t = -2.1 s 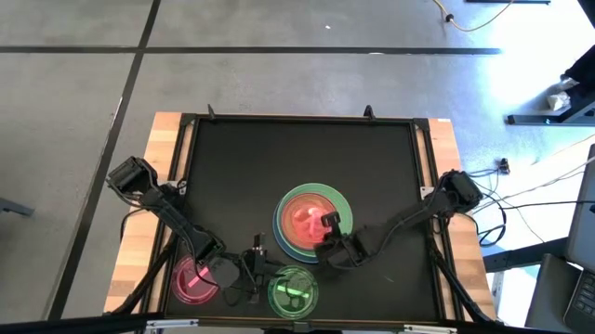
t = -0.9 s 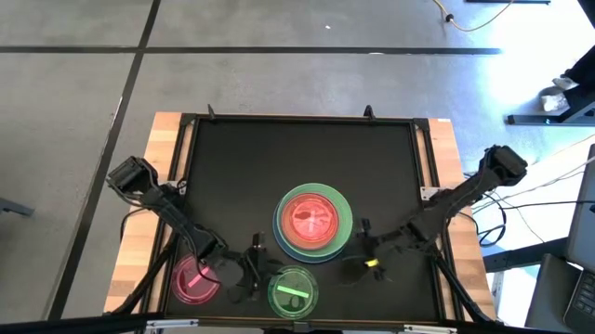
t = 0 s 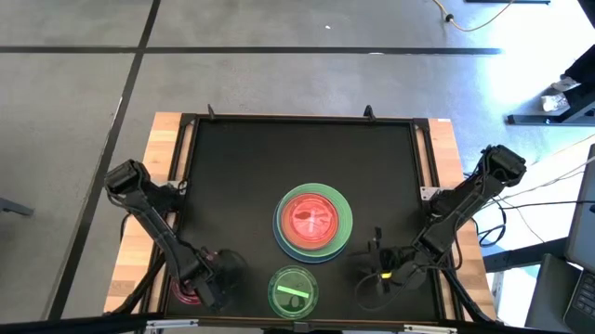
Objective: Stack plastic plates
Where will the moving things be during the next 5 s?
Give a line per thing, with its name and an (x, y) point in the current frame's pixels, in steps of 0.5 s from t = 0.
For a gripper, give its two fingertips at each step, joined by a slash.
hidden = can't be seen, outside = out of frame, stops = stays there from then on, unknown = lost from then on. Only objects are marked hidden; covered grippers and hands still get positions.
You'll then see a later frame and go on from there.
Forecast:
translucent pink plate: (196, 280) (196, 280) (196, 274) (206, 269) (230, 263) (266, 255) (291, 239) (304, 225) (307, 219) stops
left gripper: (220, 262)/(230, 276) (212, 269)/(219, 283) (211, 273)/(216, 280) (216, 274)/(218, 278) (227, 273)/(230, 276) (251, 268)/(253, 271) (273, 252)/(275, 255) (288, 239)/(290, 242) (293, 235)/(295, 238) (292, 235)/(295, 239) (289, 234)/(298, 242)

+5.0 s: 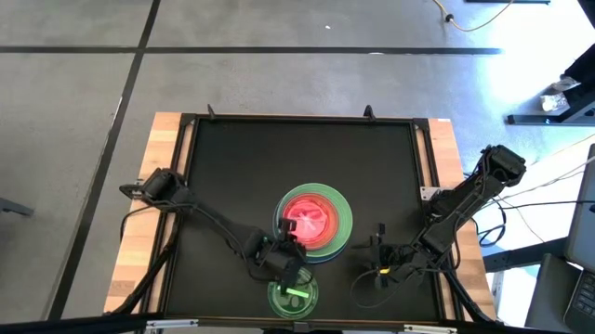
translucent pink plate: (306, 220) (306, 220) (306, 220) (306, 220) (306, 220) (306, 220) (306, 220) (306, 220) (306, 220) (310, 205) (310, 205)
translucent green plate: (293, 292) (293, 292) (293, 292) (293, 292) (293, 292) (293, 292) (293, 290) (289, 283) (281, 275) (294, 258) (300, 248)
translucent red plate: (310, 221) (310, 221) (310, 221) (310, 221) (310, 221) (310, 221) (310, 221) (310, 221) (310, 221) (313, 206) (313, 206)
orange plate: (310, 222) (310, 222) (310, 222) (310, 222) (310, 222) (310, 222) (310, 222) (310, 222) (310, 222) (314, 206) (314, 206)
large green plate: (314, 220) (314, 220) (314, 220) (314, 220) (314, 220) (314, 220) (314, 220) (314, 220) (314, 220) (319, 204) (319, 204)
large blue plate: (311, 226) (311, 226) (311, 226) (311, 226) (311, 226) (311, 226) (311, 226) (311, 226) (311, 226) (315, 211) (315, 211)
left gripper: (289, 234)/(298, 242) (278, 269)/(286, 278) (272, 285)/(279, 296) (267, 289)/(273, 301) (267, 291)/(273, 302) (274, 293)/(280, 302) (276, 296)/(279, 299) (274, 292)/(276, 295) (264, 287)/(266, 289) (278, 269)/(280, 272) (282, 263)/(284, 265)

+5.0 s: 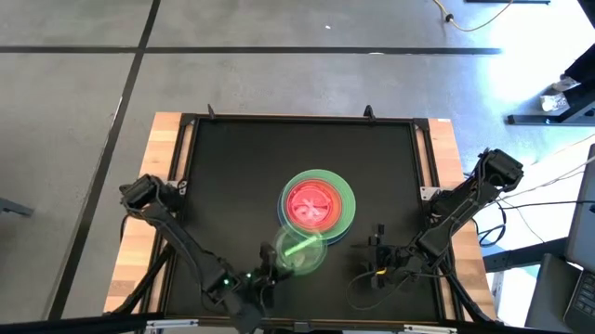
translucent green plate: (300, 248) (306, 215) (309, 204) stops
left gripper: (282, 263)/(284, 265) (293, 231)/(295, 234) (297, 220)/(300, 224) (293, 213)/(300, 221) (278, 194)/(280, 198) (262, 181)/(262, 184) (245, 173)/(245, 174) (239, 171)/(239, 173) stops
right gripper: (351, 247)/(353, 261) (351, 247)/(353, 261) (350, 247)/(353, 261) (350, 242)/(353, 255) (351, 220)/(353, 226) (361, 205)/(362, 208) (377, 195)/(377, 197) (373, 188)/(373, 191) stops

